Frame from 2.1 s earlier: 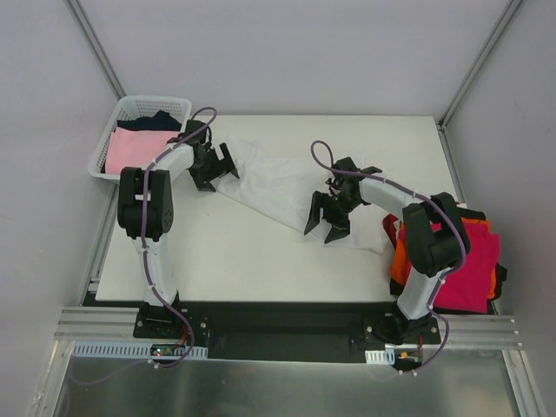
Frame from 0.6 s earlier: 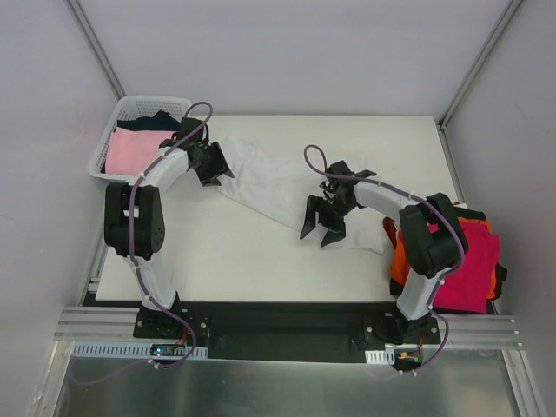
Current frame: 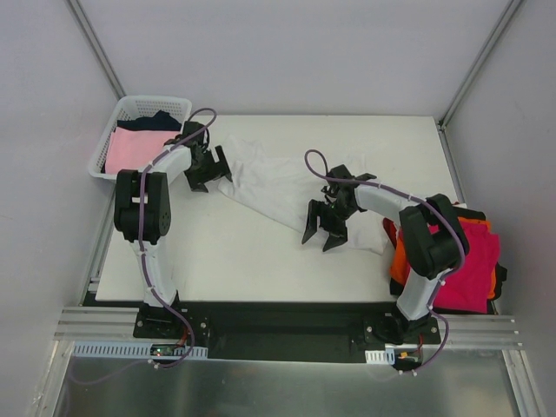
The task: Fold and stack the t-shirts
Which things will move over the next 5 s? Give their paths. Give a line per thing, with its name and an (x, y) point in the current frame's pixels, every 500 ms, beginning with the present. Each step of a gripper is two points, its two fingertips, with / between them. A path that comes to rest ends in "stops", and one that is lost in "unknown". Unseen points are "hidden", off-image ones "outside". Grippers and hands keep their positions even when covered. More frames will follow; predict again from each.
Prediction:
white t-shirt: (304, 192) (304, 192) (304, 192) (307, 191) (300, 184) (293, 179) (292, 182) (285, 179) (277, 177) stops
robot's left gripper: (208, 189)/(231, 179) (220, 186)/(226, 183) (224, 185)/(224, 185) (235, 163)/(235, 162) (244, 118)/(245, 118) (245, 138)/(246, 138) (238, 157)/(238, 157) (214, 133)/(215, 132) (203, 120)/(204, 119) (218, 129)/(219, 128) (224, 138)/(225, 138)
robot's right gripper: (303, 242)/(322, 249) (303, 242)/(322, 249) (303, 242)/(322, 249) (303, 242)/(322, 249) (303, 243)/(323, 249) (302, 239)/(322, 246) (306, 245)/(326, 252) (304, 230)/(324, 235) (308, 221)/(327, 228) (311, 238)/(330, 245) (300, 230)/(319, 236)

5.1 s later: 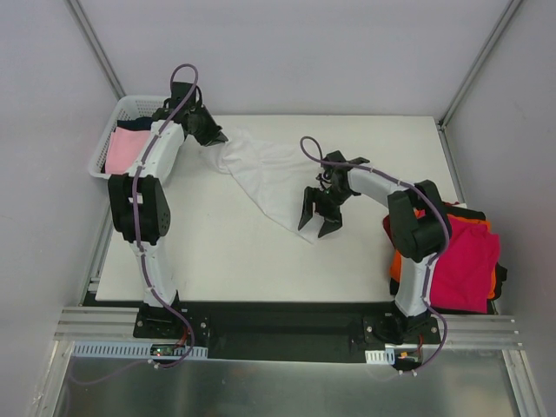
robot's left gripper: (225, 139)/(226, 138) (225, 142)/(226, 142) (224, 144)/(225, 143) (224, 148)/(224, 147) (222, 147)/(223, 146) (214, 145)/(215, 144) (204, 132)/(205, 131) (240, 168)/(241, 167) (224, 222)/(243, 214) (223, 230)/(236, 226) (227, 228)/(235, 226)
robot's right gripper: (300, 228)/(318, 236) (298, 228)/(316, 235) (298, 234)/(317, 241) (305, 236)/(309, 237) (308, 231)/(308, 231) (332, 202)/(332, 202) (361, 188)/(361, 188) (353, 188)/(353, 188) (345, 189)/(359, 201) (342, 199)/(357, 210) (340, 199)/(355, 209)

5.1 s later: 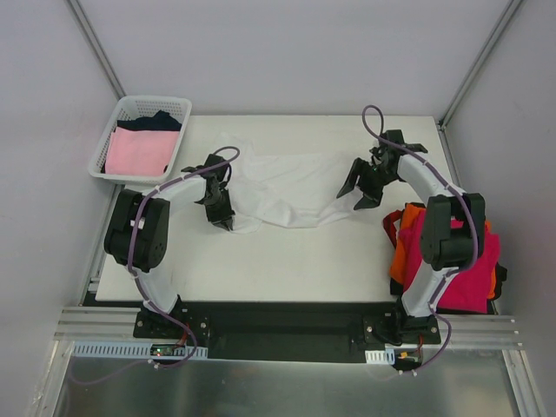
white t-shirt: (275, 188) (277, 187) (269, 197) (251, 215) (244, 222) (244, 222) (245, 219) (267, 201) stops
robot's left gripper: (230, 228)/(232, 227) (229, 220)/(230, 220) (224, 221)/(225, 221) (202, 285)/(206, 283) (193, 271)/(223, 259) (212, 238)/(233, 230) (214, 236)/(235, 228) (219, 227)/(240, 220) (237, 217)/(262, 213) (246, 241)/(271, 240) (244, 245)/(270, 244)
robot's right gripper: (338, 197)/(353, 208) (333, 200)/(348, 210) (327, 205)/(343, 214) (327, 211)/(343, 220) (325, 207)/(329, 209) (304, 217)/(304, 217) (307, 214)/(307, 214) (322, 175)/(325, 178) (323, 173)/(328, 179) (359, 175)/(369, 186) (358, 188)/(368, 199)

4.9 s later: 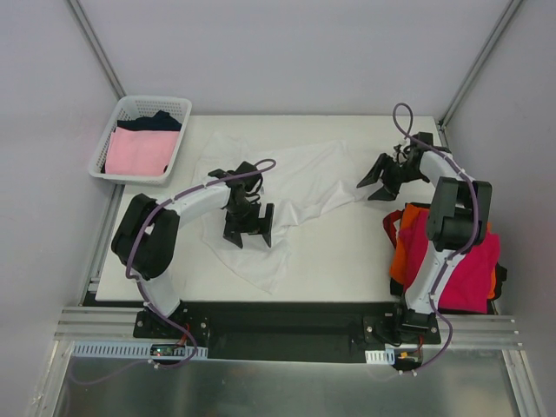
white t-shirt: (267, 201) (267, 201) (267, 201) (267, 201) (275, 209) (280, 216) (281, 220) (281, 220) (281, 213) (277, 193) (275, 193)
robot's left gripper: (244, 246)/(270, 244) (252, 244)/(278, 242) (255, 246)/(280, 243) (259, 250)/(283, 246) (256, 255)/(280, 251) (217, 256)/(244, 250) (227, 223)/(250, 216) (249, 213)/(252, 211) (244, 209)/(251, 206) (244, 182)/(251, 178) (238, 190)/(259, 180)
robot's right gripper: (358, 186)/(369, 197) (355, 190)/(363, 199) (353, 192)/(355, 194) (352, 205)/(353, 206) (364, 235)/(365, 236) (360, 253)/(373, 262) (355, 217)/(356, 218) (313, 211)/(313, 211) (308, 199)/(308, 199) (325, 179)/(325, 179) (327, 177)/(327, 177)

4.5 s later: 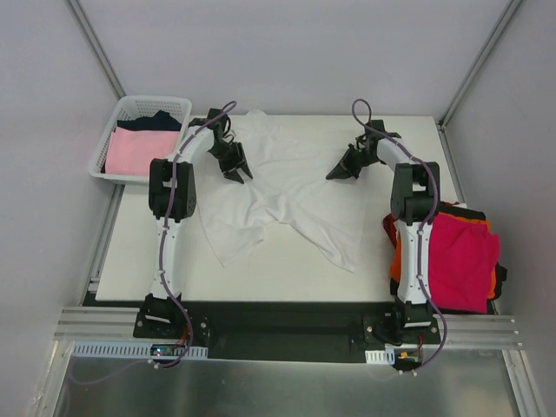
white t-shirt: (277, 191) (275, 193) (274, 194) (274, 194) (275, 195) (274, 197) (273, 204) (274, 206) stops
robot's left gripper: (244, 182)/(252, 178) (238, 192)/(260, 182) (245, 205)/(260, 200) (241, 235)/(244, 234) (239, 239)/(243, 238) (237, 243)/(241, 242) (229, 260)/(234, 258) (228, 256)/(235, 254) (235, 236)/(242, 234) (234, 225)/(254, 219) (233, 227)/(253, 221)
robot's right gripper: (327, 178)/(327, 178) (328, 177)/(328, 177) (318, 195)/(318, 195) (306, 205)/(306, 205) (307, 205)/(307, 205) (326, 190)/(326, 190) (333, 182)/(333, 182) (337, 178)/(337, 178) (342, 181)/(342, 182) (347, 233)/(347, 233) (350, 251)/(350, 251)

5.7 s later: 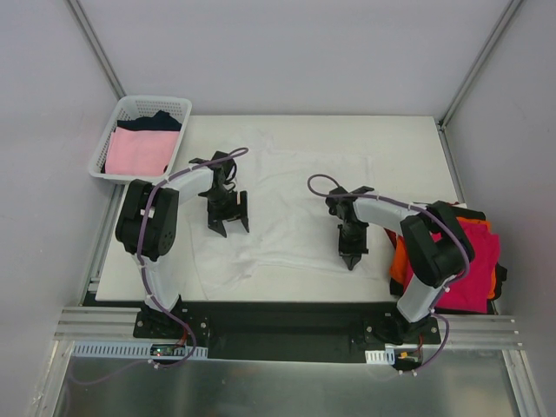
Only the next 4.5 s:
white t-shirt: (276, 212) (278, 216) (278, 216) (278, 216) (274, 214) (267, 211) (262, 208) stops
robot's left gripper: (228, 235)/(248, 230) (226, 238)/(247, 233) (234, 204)/(255, 198) (247, 187)/(248, 187) (241, 172)/(242, 172) (216, 168)/(217, 167) (218, 163)/(239, 150) (230, 194)/(255, 184) (211, 219)/(239, 209) (180, 252)/(207, 234)
robot's right gripper: (351, 267)/(351, 267) (356, 276)/(356, 276) (333, 234)/(337, 234) (320, 233)/(321, 234) (325, 238)/(326, 238) (320, 234)/(321, 234) (317, 230)/(319, 230) (303, 228)/(327, 232) (297, 229)/(325, 232) (303, 220)/(332, 224)

